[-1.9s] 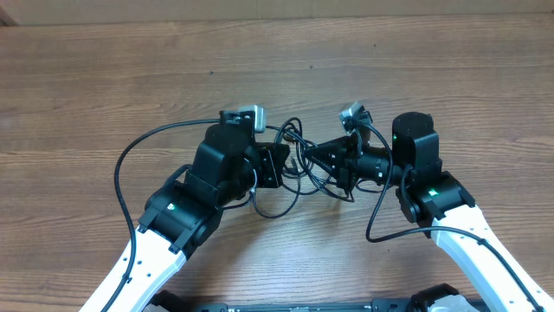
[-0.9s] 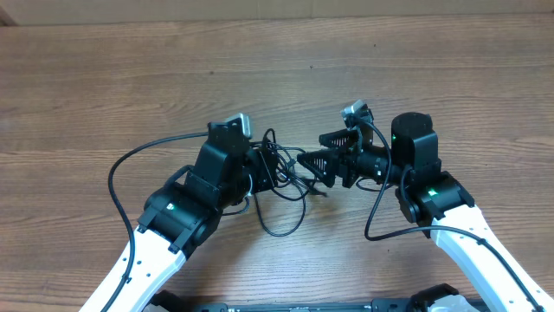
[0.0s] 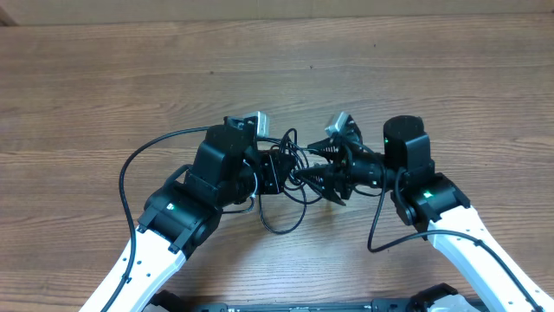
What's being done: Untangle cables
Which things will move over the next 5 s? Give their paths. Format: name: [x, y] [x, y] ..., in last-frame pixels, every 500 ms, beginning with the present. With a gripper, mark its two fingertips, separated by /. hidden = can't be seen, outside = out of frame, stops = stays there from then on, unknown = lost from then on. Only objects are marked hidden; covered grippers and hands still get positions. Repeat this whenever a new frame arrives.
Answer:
short black cable: [290, 172] [299, 182] [299, 181] [299, 179] [300, 178] [299, 179] [300, 180] [304, 181] [307, 184] [309, 189] [309, 191]
long black cable: [287, 181] [294, 190] [294, 190] [294, 186] [295, 186] [293, 188] [292, 190] [296, 190] [299, 192] [301, 195] [301, 197]
robot's left gripper: [293, 160]/[293, 160] [302, 165]/[303, 165] [296, 163]/[296, 163] [282, 160]/[282, 160] [277, 161]/[277, 161] [267, 170]/[268, 170] [283, 167]/[283, 167] [297, 167]/[297, 167] [306, 168]/[306, 168] [309, 171]/[309, 171] [312, 175]/[312, 175]
robot's right gripper: [297, 172]/[308, 150] [300, 161]/[300, 161] [300, 161]/[300, 161] [302, 165]/[302, 165] [314, 170]/[314, 170] [357, 141]/[357, 141] [363, 144]/[370, 141] [329, 171]/[331, 164] [307, 184]/[313, 171] [309, 179]/[312, 174] [311, 176]/[311, 176]

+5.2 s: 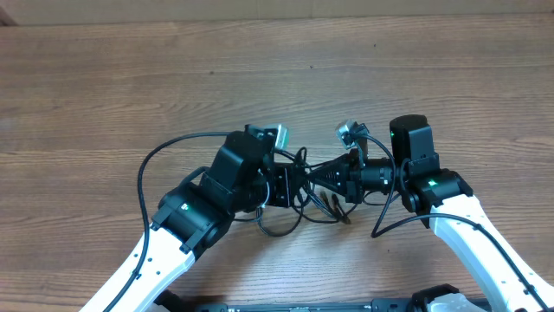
short black cable: [308, 191] [299, 189] [304, 187] [313, 181] [316, 179] [317, 178] [320, 178] [323, 178] stops
long black cable: [300, 198] [291, 199] [295, 196] [304, 192] [307, 190] [308, 189] [311, 189] [314, 189] stops
robot's left gripper: [304, 176]/[304, 176] [283, 175]/[283, 175] [295, 172]/[295, 172] [314, 165]/[314, 165] [322, 161]/[322, 161] [325, 161]/[325, 161] [332, 171]/[332, 171] [329, 171]/[330, 171] [309, 168]/[310, 167] [303, 168]/[303, 168] [320, 174]/[320, 174]
robot's right gripper: [311, 176]/[311, 176] [311, 174]/[311, 174] [309, 177]/[314, 170] [309, 177]/[314, 170] [310, 176]/[318, 168] [314, 171]/[323, 163] [321, 160]/[323, 158] [322, 158]/[322, 158] [325, 154]/[325, 154] [333, 150]/[334, 149] [325, 172]/[349, 155]

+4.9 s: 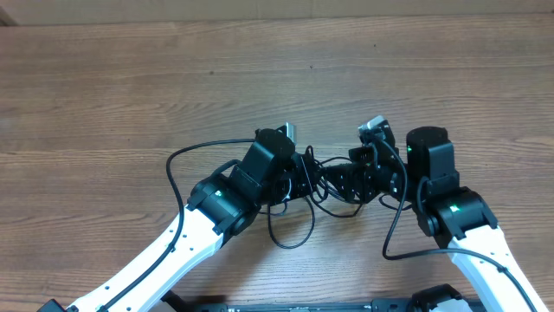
short black cable: [324, 183] [324, 181] [323, 180] [324, 181] [325, 182] [326, 181] [326, 180] [331, 179] [338, 178] [347, 175] [364, 175]
long black cable: [314, 192] [315, 191] [314, 190] [315, 190] [316, 191] [317, 191] [320, 189] [327, 184] [335, 178] [344, 174] [357, 177]
robot's left gripper: [319, 173]/[319, 173] [323, 169]/[323, 169] [321, 167]/[321, 167] [322, 167]/[323, 167] [328, 171]/[328, 170] [327, 171]/[328, 171] [325, 175]/[325, 175] [325, 176]/[325, 176] [329, 180]/[329, 180] [322, 188]/[322, 188] [319, 191]/[319, 191]
robot's right gripper: [324, 170]/[348, 153] [324, 175]/[346, 161] [326, 174]/[347, 160] [326, 170]/[348, 157] [326, 169]/[346, 157] [329, 164]/[351, 154] [330, 156]/[353, 146] [336, 150]/[362, 144] [354, 149]/[383, 149] [378, 151]/[408, 158] [433, 154]/[462, 175]

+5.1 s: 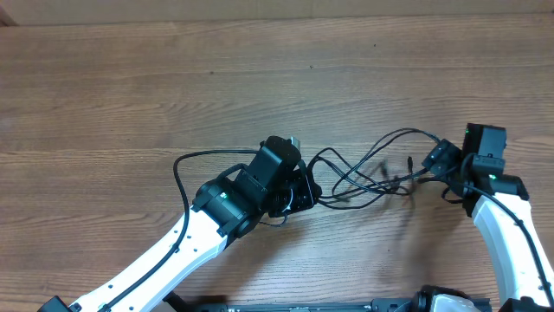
short black cable: [367, 175] [368, 179] [361, 178] [359, 173] [358, 171] [360, 171] [357, 164] [325, 161] [273, 164] [219, 167] [164, 171]
long black cable: [359, 178] [344, 185] [339, 182] [340, 175] [341, 173] [344, 172] [338, 168] [308, 166] [266, 174] [222, 184] [178, 195]
robot's left gripper: [318, 191]/[318, 191] [299, 195]/[299, 195] [287, 192]/[287, 192] [301, 169]/[301, 169] [305, 161]/[305, 161] [310, 162]/[310, 162] [312, 165]/[313, 165] [281, 158]/[282, 158] [267, 123]/[268, 123] [120, 106]/[121, 106] [230, 129]/[231, 130]
robot's right gripper: [436, 155]/[465, 176] [455, 161]/[482, 191] [451, 158]/[477, 188] [384, 155]/[404, 164] [356, 156]/[369, 173] [357, 164]/[362, 170] [392, 164]/[392, 164] [437, 164]/[441, 174] [427, 155]/[446, 190] [425, 159]/[446, 192] [424, 159]/[445, 192]

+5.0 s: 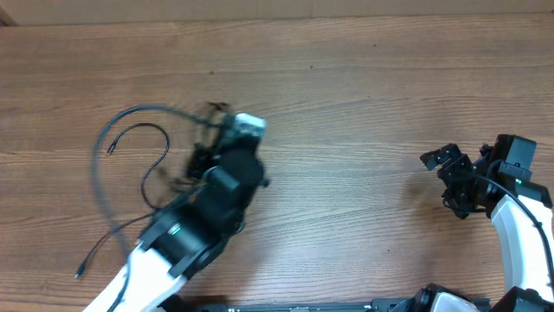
short black cable: [164, 171] [167, 175] [168, 177] [168, 177] [168, 177] [168, 177] [169, 177] [215, 151] [226, 141] [236, 131] [212, 130]
long black cable: [178, 195] [198, 193] [210, 192] [212, 192] [216, 190] [220, 189] [220, 189] [261, 180] [280, 184] [299, 187] [299, 190]
robot's left gripper: [230, 129]/[231, 130] [295, 150]/[321, 162] [286, 156]/[325, 169] [287, 170]/[323, 188] [299, 181]/[322, 196] [311, 184]/[315, 186] [314, 182]/[314, 182] [310, 106]/[311, 106] [236, 97]/[236, 97] [176, 76]/[177, 76] [211, 97]/[211, 97]
robot's right gripper: [424, 159]/[445, 192] [423, 159]/[445, 193] [423, 159]/[445, 193] [424, 157]/[445, 190] [424, 157]/[445, 190] [424, 157]/[445, 190] [424, 157]/[446, 190] [424, 159]/[447, 190] [421, 158]/[443, 187] [415, 158]/[439, 184] [393, 147]/[408, 154]

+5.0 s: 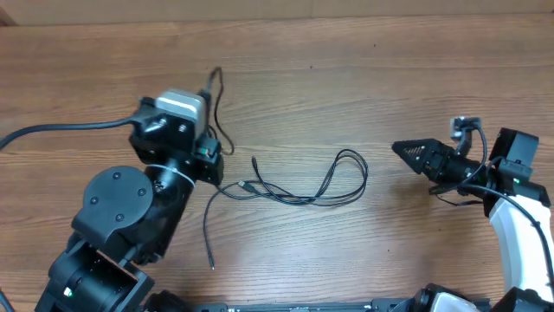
short black cable: [212, 130] [267, 171] [273, 186] [279, 201] [284, 182] [332, 116] [431, 73] [436, 80] [407, 69] [436, 80] [480, 98]
robot's left gripper: [211, 97]/[211, 97] [256, 132]/[257, 132] [295, 149]/[295, 149] [322, 149]/[322, 150] [307, 135]/[334, 181] [300, 139]/[329, 183] stops
robot's right gripper: [393, 147]/[408, 154] [339, 164]/[350, 136] [317, 174]/[324, 137] [321, 154]/[321, 153] [326, 133]/[326, 133] [360, 68]/[360, 68] [484, 10]/[484, 10] [493, 7]/[493, 7] [463, 0]/[463, 0] [536, 36]/[536, 37] outside

